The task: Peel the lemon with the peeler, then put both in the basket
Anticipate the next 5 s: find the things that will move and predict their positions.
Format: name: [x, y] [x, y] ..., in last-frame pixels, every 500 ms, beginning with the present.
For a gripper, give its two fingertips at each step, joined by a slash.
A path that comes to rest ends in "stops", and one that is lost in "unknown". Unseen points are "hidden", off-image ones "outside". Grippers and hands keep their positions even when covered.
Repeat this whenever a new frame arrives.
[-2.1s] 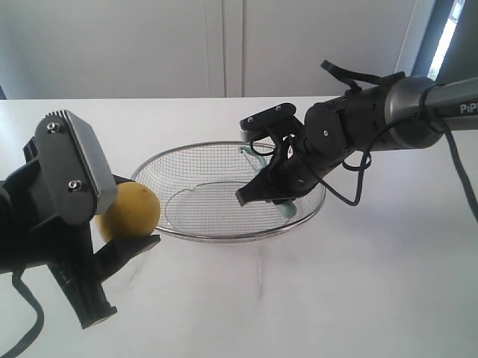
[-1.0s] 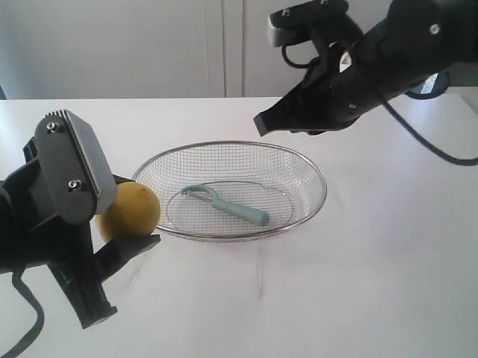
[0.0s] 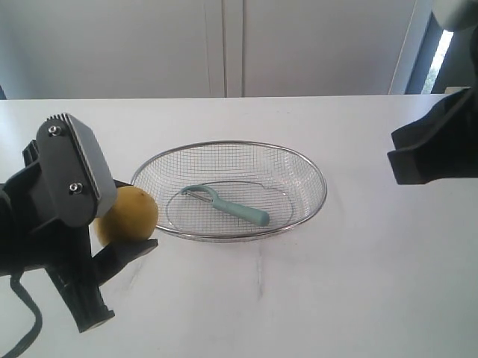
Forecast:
yellow lemon: [125, 216] [105, 252] [144, 207] [166, 189] [176, 190] [185, 190] [184, 200] [187, 197] stops
robot's left gripper: [127, 190]/[155, 245] [100, 234]/[132, 282] [118, 208]/[163, 237] [154, 175]/[196, 193] [183, 164]/[218, 186] [180, 177]/[212, 201] [177, 185]/[209, 208] [170, 159]/[202, 179] [131, 143]/[134, 145] [131, 143]/[134, 145] [115, 109]/[118, 111]

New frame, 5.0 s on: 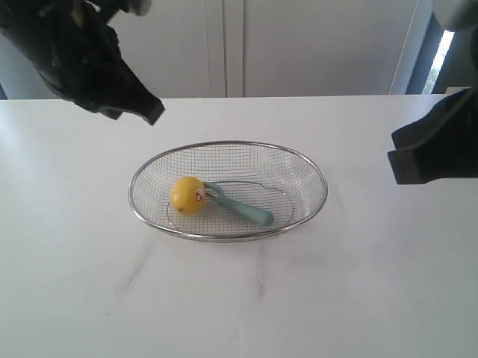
robot's left gripper: [115, 109]/[118, 111] outside outside outside outside outside outside outside stops
robot's right gripper: [399, 144]/[399, 144] [399, 144]/[399, 144] [399, 144]/[399, 144] [399, 144]/[399, 144] [399, 144]/[399, 144] [399, 144]/[399, 144] [398, 143]/[398, 143] [398, 143]/[398, 143] [408, 135]/[408, 135] outside outside

